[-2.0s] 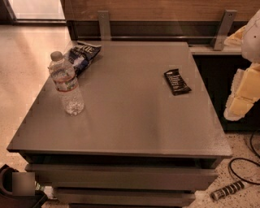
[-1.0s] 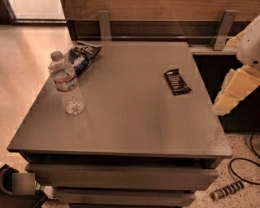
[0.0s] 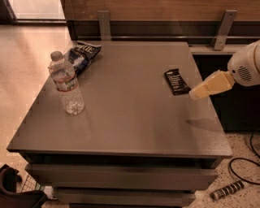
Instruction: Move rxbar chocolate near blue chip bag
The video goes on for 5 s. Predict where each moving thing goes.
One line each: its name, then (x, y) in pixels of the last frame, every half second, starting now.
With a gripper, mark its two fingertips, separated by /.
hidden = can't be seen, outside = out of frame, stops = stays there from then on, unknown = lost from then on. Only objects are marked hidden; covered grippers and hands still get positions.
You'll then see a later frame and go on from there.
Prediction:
black rxbar chocolate bar: (177, 82) (177, 82) (177, 82) (177, 82) (177, 82) (177, 82) (177, 82) (176, 81) (178, 80) (180, 78) (181, 78)
robot gripper with yellow fingers: (192, 95)/(238, 56) (186, 80)/(234, 52) (181, 71)/(230, 49) (173, 75)/(219, 57) (166, 79)/(211, 65) (161, 83)/(204, 71) (159, 87)/(201, 76) (162, 87)/(195, 78) (170, 83)/(188, 78) (175, 82)/(183, 77) (176, 81)/(184, 77)

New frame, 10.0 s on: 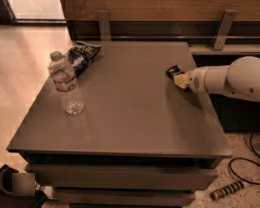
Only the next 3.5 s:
black rxbar chocolate bar: (180, 78) (181, 61) (173, 54) (160, 53) (147, 52) (125, 59) (106, 62) (100, 63)
robot gripper with yellow fingers: (175, 81)/(183, 77) (176, 64)/(184, 60) (168, 57)/(175, 53) (155, 56)/(162, 51) (142, 54)/(148, 50) (121, 62)/(126, 57) (102, 65)/(106, 60) (96, 66)/(100, 61)

